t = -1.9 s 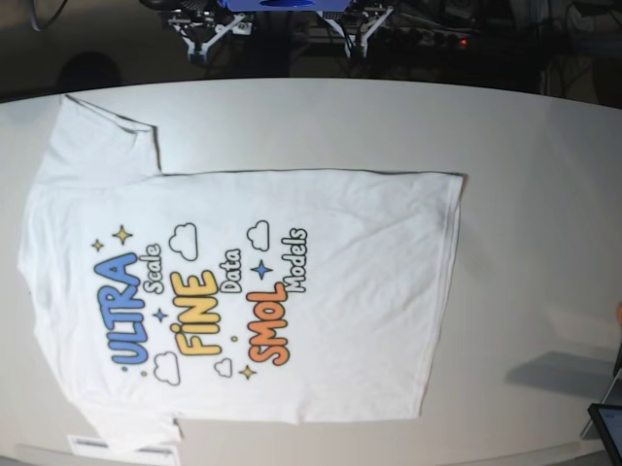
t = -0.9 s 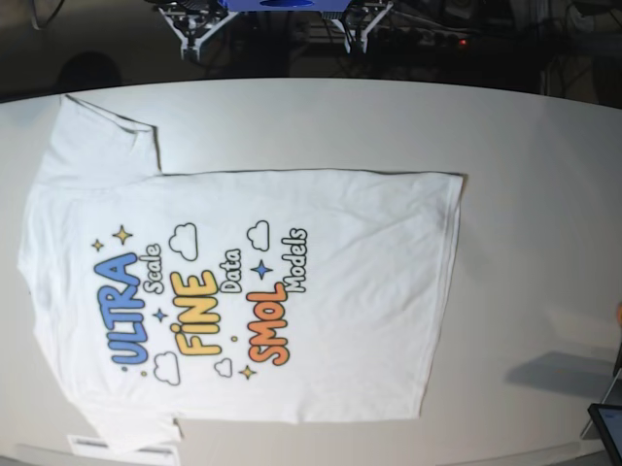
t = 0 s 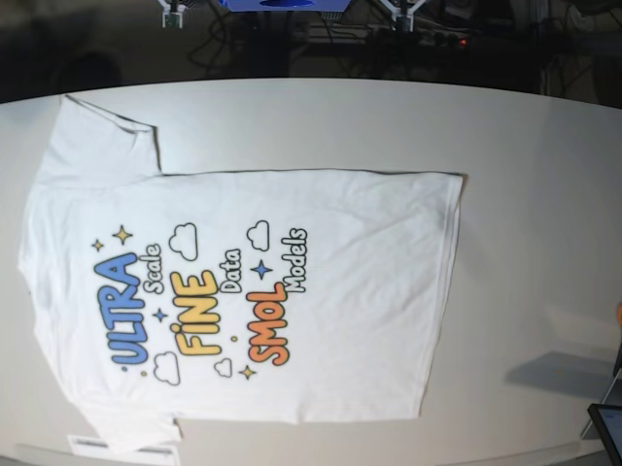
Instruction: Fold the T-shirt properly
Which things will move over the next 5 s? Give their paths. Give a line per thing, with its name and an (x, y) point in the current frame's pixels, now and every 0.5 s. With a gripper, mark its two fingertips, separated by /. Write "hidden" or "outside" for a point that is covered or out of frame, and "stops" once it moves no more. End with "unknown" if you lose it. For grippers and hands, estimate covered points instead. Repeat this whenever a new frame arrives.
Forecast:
robot's left gripper: outside outside (454, 18)/(454, 18) (464, 83)/(463, 83) (496, 127)/(496, 127) (499, 140)/(499, 140) (500, 138)/(500, 138) stops
robot's right gripper: outside outside (97, 12)/(97, 12) (41, 99)/(41, 99) (50, 122)/(37, 122) (44, 112)/(13, 105) (64, 103)/(38, 94) (68, 105)/(44, 95) (73, 123)/(48, 115) (79, 126)/(57, 117) (92, 122)/(69, 115)

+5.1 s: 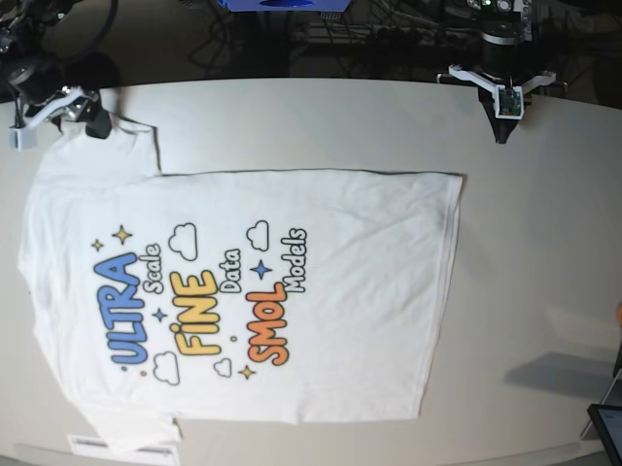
white printed T-shirt: (227, 284) (227, 284) (227, 284) (227, 284) (227, 284) (227, 284) (228, 284) (228, 282) (233, 261) (244, 249) (246, 253)
robot's left gripper: (499, 134)/(499, 134) (500, 136)/(500, 136) (497, 145)/(474, 147) (480, 144)/(457, 152) (468, 169)/(448, 177) (462, 184)/(442, 193) (440, 188)/(429, 192) (436, 190)/(435, 190) (443, 161)/(442, 161) (461, 145)/(460, 145) (464, 163)/(463, 163)
robot's right gripper: (105, 128)/(81, 122) (95, 118)/(95, 118) (96, 118)/(95, 118) (96, 118)/(95, 118) (97, 118)/(96, 118) (97, 118)/(96, 118) (97, 118)/(96, 118) (96, 118)/(95, 118) (84, 98)/(83, 98) (74, 97)/(73, 97) (51, 131)/(49, 131)

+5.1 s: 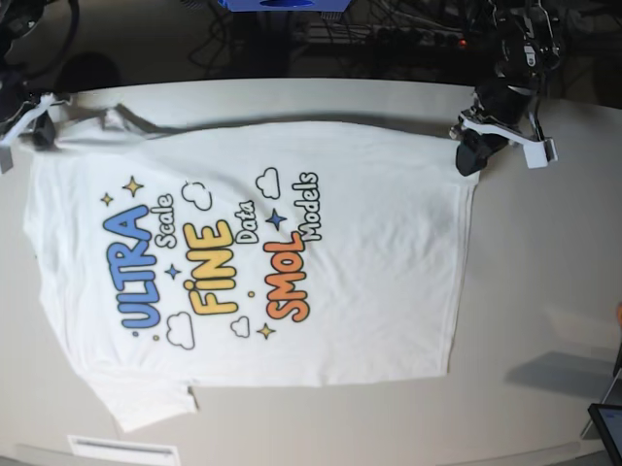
white printed T-shirt: (246, 254) (245, 261) (245, 279) (244, 285) stops
robot's left gripper: (457, 166)/(456, 167) (475, 190)/(474, 190) (484, 222)/(484, 222) (487, 239)/(487, 239) (471, 262)/(471, 263) (467, 263)/(467, 264) (487, 272)/(485, 285) (515, 278)/(506, 289) (513, 213)/(513, 213) (521, 205)/(520, 205) (546, 210)/(546, 210)
robot's right gripper: (48, 139)/(47, 139) (59, 160)/(58, 160) (65, 192)/(63, 192) (90, 218)/(89, 219) (85, 221)/(84, 221) (98, 227)/(96, 227) (103, 263)/(86, 263) (83, 247)/(66, 252) (125, 188)/(125, 189) (139, 231)/(139, 231) (111, 279)/(110, 280)

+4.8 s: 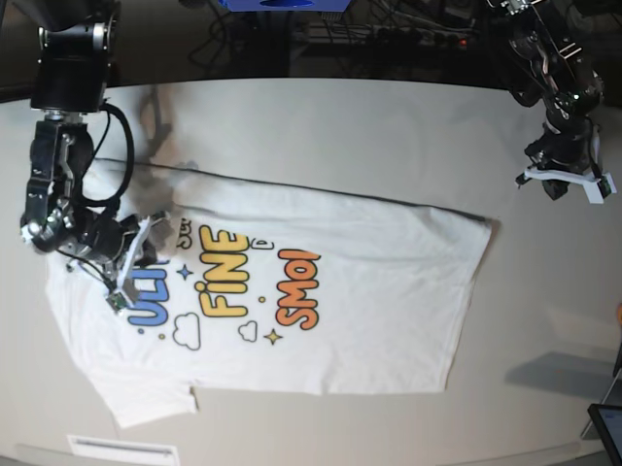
white printed T-shirt: (243, 287) (243, 287) (243, 287) (243, 287) (244, 287) (249, 278) (250, 254) (253, 240) (256, 231) (256, 230) (260, 223)
robot's left gripper: (543, 193)/(543, 193) (527, 242)/(521, 243) (493, 254)/(479, 255) (489, 242)/(476, 243) (477, 244)/(463, 243) (478, 205)/(465, 203) (486, 169)/(472, 167) (509, 136)/(495, 134) (511, 145)/(496, 142) (477, 179)/(460, 177) (482, 154)/(465, 153)
robot's right gripper: (152, 259)/(152, 260) (126, 208)/(112, 216) (132, 200)/(107, 210) (136, 193)/(112, 203) (129, 208)/(100, 214) (133, 194)/(105, 198) (125, 161)/(96, 168) (126, 150)/(96, 157) (126, 139)/(96, 147) stops

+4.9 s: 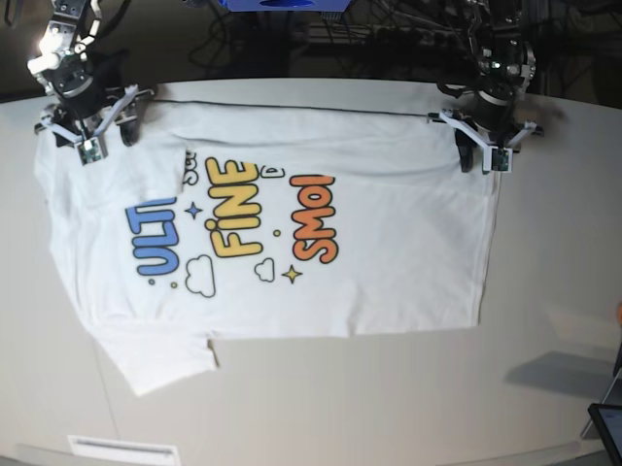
white printed T-shirt: (259, 224) (265, 217) (263, 212) stops
robot's left gripper: (477, 161)/(461, 159) (491, 149)/(474, 147) (498, 162)/(481, 160) (527, 189)/(509, 189) (587, 271)/(570, 272) (544, 274)/(529, 269) (543, 282)/(528, 278) (539, 267)/(525, 262) (543, 262)/(528, 257) (559, 261)/(544, 257) (550, 261)/(535, 259)
robot's right gripper: (126, 140)/(96, 148) (127, 134)/(97, 143) (116, 136)/(85, 146) (98, 186)/(66, 197) (57, 314)/(28, 323) (91, 335)/(66, 341) (76, 354)/(55, 348) (84, 339)/(63, 331) (103, 322)/(81, 315) (112, 325)/(90, 319) (104, 319)/(102, 318)

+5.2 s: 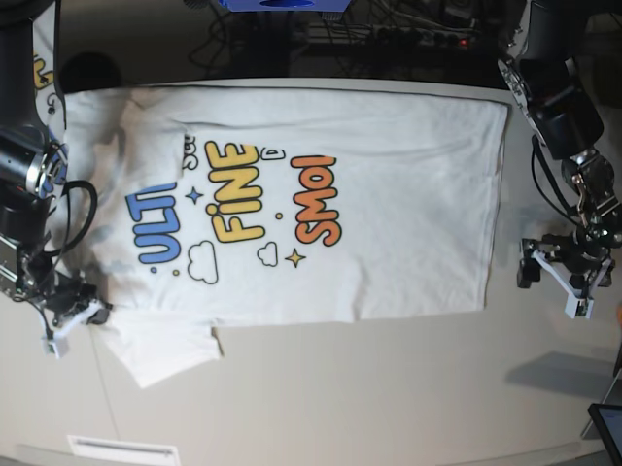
robot's left gripper: (564, 281)/(520, 276) (514, 301)/(470, 303) (491, 304)/(448, 309) (471, 310)/(433, 313) (453, 306)/(445, 307) (462, 302)/(456, 302) (469, 296)/(463, 295) (477, 291)/(470, 289) (487, 290)/(466, 284) (510, 304)/(465, 308) (487, 304)/(446, 312)

